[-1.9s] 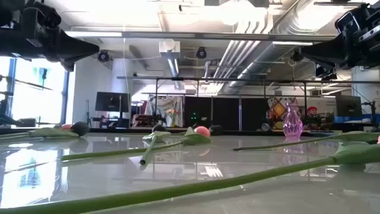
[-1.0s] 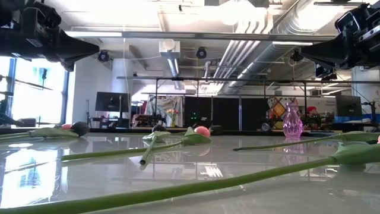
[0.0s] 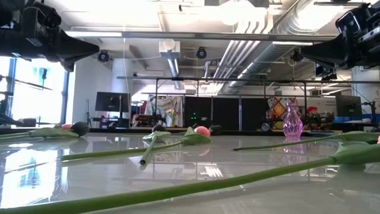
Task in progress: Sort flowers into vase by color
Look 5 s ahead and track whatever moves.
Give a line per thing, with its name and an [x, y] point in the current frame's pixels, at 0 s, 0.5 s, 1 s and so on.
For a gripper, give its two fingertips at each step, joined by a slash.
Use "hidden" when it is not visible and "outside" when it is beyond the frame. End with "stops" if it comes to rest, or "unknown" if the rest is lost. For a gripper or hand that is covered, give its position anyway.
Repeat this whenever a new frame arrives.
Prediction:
black tulip with green stem: [327, 139] [327, 139] [327, 139] [327, 139] [327, 139] [327, 139] [327, 139] [327, 139] [327, 139] [330, 140] [337, 142]
pink tulip with green stem: [232, 181] [232, 181] [232, 181] [232, 181] [232, 181] [232, 181] [232, 181] [232, 181] [232, 181] [232, 181] [265, 189]
robot's left gripper: [100, 49]/[100, 49] [100, 40]/[100, 40] [103, 37]/[103, 37] [124, 54]/[124, 54] [164, 70]/[164, 70] [181, 73]/[181, 73] [196, 71]/[196, 71] [197, 69]/[197, 69] [198, 67]/[198, 67] [196, 72]/[196, 72] [196, 75]/[196, 75]
robot's right gripper: [300, 52]/[300, 52] [303, 18]/[303, 18] [305, 10]/[305, 10] [282, 48]/[282, 48] [268, 67]/[268, 67] [255, 81]/[256, 82] [277, 99]/[291, 101] [325, 97]/[335, 96] [331, 129]/[341, 130] [332, 146]/[341, 147] [329, 146]/[330, 146]

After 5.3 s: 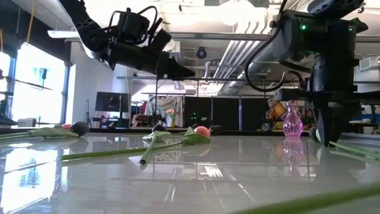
black tulip with green stem: [340, 146] [322, 142] [309, 129] [296, 116] [282, 104] [276, 92] [295, 66] [289, 59] [271, 52] hidden hidden
pink tulip with green stem: [315, 201] [300, 197] stops
robot's right gripper: [328, 146]/[329, 146] [308, 139]/[310, 139] [283, 117]/[284, 117] [273, 91]/[274, 91] [270, 92]/[270, 92] [258, 83]/[258, 83] [291, 53]/[291, 53] [302, 55]/[302, 55] [249, 36]/[249, 36] [261, 5]/[261, 5] [287, 34]/[287, 34]

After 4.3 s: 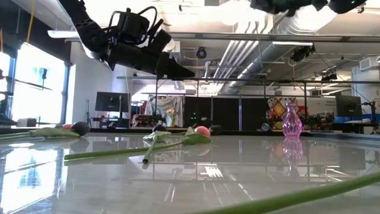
black tulip with green stem: hidden hidden hidden [289, 53] [291, 53] [290, 53] [289, 52] [287, 61] [288, 75] [290, 87] [290, 87]
robot's left gripper: [196, 75]/[196, 75] [196, 76]/[196, 76] [196, 73]/[196, 73] [196, 73]/[196, 73] [196, 73]/[196, 73] [196, 73]/[196, 73] [196, 75]/[196, 75] [196, 73]/[196, 73] [194, 74]/[194, 74] [184, 89]/[185, 88] [175, 108]/[176, 108]
robot's right gripper: [251, 8]/[251, 8] [279, 25]/[279, 25] [286, 43]/[286, 43] [287, 46]/[287, 46] [288, 45]/[289, 45] [288, 46]/[288, 46] [287, 45]/[287, 45] [283, 53]/[284, 53] [280, 60]/[289, 60] [275, 45]/[286, 45] [243, 72]/[251, 76]

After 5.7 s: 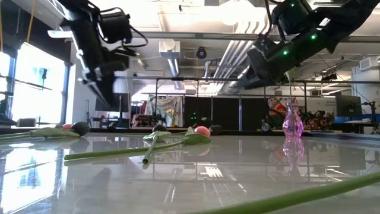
pink tulip with green stem: [37, 131] [37, 131] [37, 131] [37, 131] [59, 121] [97, 104] [135, 86] [150, 80] [166, 74] [182, 68] [180, 58]
pink tulip with green stem: [300, 197] [300, 197] [296, 198] [290, 198] stops
black tulip with green stem: [155, 140] [155, 140] [155, 140] [155, 140] [155, 140] [155, 140] [155, 140] [161, 141] [167, 141] [173, 141] [173, 141]
black tulip with green stem: [49, 133] [49, 133] [49, 133] [49, 133] [52, 133] [58, 133] [64, 133] [81, 134] [99, 136] [116, 137] [115, 136]
robot's left gripper: [109, 106]/[111, 106] [66, 117]/[69, 118] [71, 129]/[74, 130] [69, 134]/[72, 135] [78, 124]/[78, 124] [114, 93]/[114, 93] [165, 62]/[165, 62] [195, 45]/[195, 45] [197, 32]/[197, 32] [196, 22]/[196, 22] [193, 12]/[193, 12]
robot's right gripper: [238, 86]/[244, 89] [234, 99]/[240, 99] [232, 99]/[238, 99] [235, 106]/[241, 106] [236, 107]/[242, 107] [233, 103]/[240, 104] [221, 86]/[225, 91] [215, 67]/[217, 74] [213, 53]/[214, 60] [193, 50]/[194, 57] [179, 47]/[182, 51]

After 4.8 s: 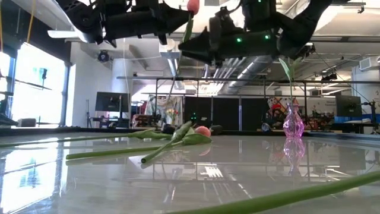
pink tulip with green stem: [180, 58] [180, 58] [179, 62] [183, 63] [199, 59] hidden [271, 46] [280, 50] [287, 55] [291, 77] [290, 87]
black tulip with green stem: [115, 136] [115, 137] [115, 137] [123, 136] [156, 133] stops
robot's left gripper: [195, 14]/[195, 14] [193, 14]/[193, 14] [193, 15]/[193, 15] [193, 21]/[193, 20] [191, 32]/[192, 28] [186, 56]/[187, 53] [185, 65]/[187, 63] [183, 71]/[186, 70] [183, 71]/[185, 70] [183, 72]/[185, 71] [182, 76]/[184, 74]
robot's right gripper: [181, 48]/[184, 54] [182, 53]/[184, 56] [180, 47]/[185, 52] [182, 50]/[182, 50] [205, 48]/[206, 48] [230, 26]/[230, 26] [268, 31]/[268, 31] [284, 40]/[284, 40] [284, 45]/[284, 45] [284, 55]/[292, 55] [279, 51]/[289, 53]

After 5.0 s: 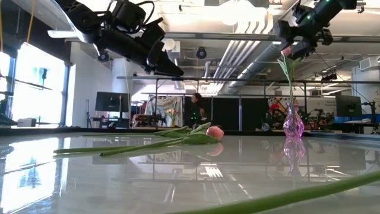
robot's left gripper: [182, 76]/[184, 74] [182, 95]/[184, 94] [180, 101]/[182, 101] [183, 102]/[185, 100] [188, 93]/[191, 89] [194, 93]/[199, 88] [189, 116]/[194, 110] [194, 111]/[200, 108] [190, 114]/[195, 112] [191, 112]/[195, 108] [198, 74]/[202, 68]
robot's right gripper: [279, 51]/[289, 53] [266, 47]/[275, 51] [264, 81]/[273, 85] [261, 99]/[268, 107] [270, 99]/[275, 110] [293, 98]/[294, 111] [284, 103]/[284, 110] [267, 104]/[269, 103] [247, 98]/[253, 95] [233, 86]/[239, 87] [234, 48]/[238, 57]

